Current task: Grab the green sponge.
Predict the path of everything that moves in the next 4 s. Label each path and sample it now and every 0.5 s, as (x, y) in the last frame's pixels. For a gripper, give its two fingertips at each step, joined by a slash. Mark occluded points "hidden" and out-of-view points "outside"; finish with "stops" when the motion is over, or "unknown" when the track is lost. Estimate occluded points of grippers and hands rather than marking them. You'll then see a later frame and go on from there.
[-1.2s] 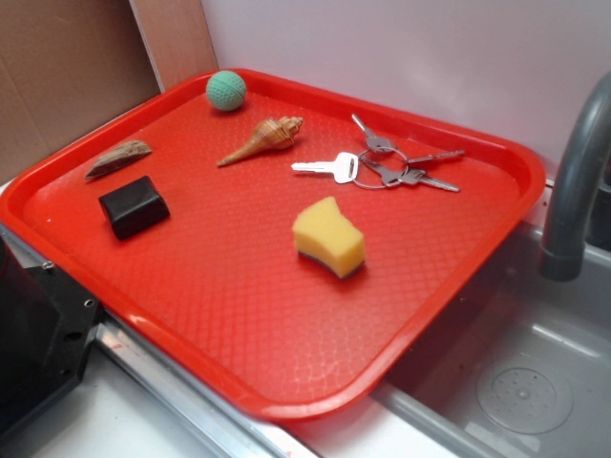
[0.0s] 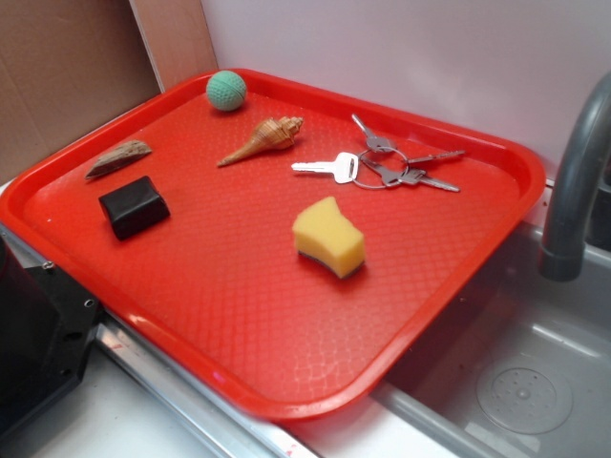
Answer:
robot's right gripper: outside outside/(200, 21) (252, 63)/(238, 113) (269, 75)/(238, 125) (321, 69)/(290, 118) (369, 176)/(323, 222) (327, 192)/(285, 236) (363, 167)/(325, 213) (362, 220)/(320, 265)

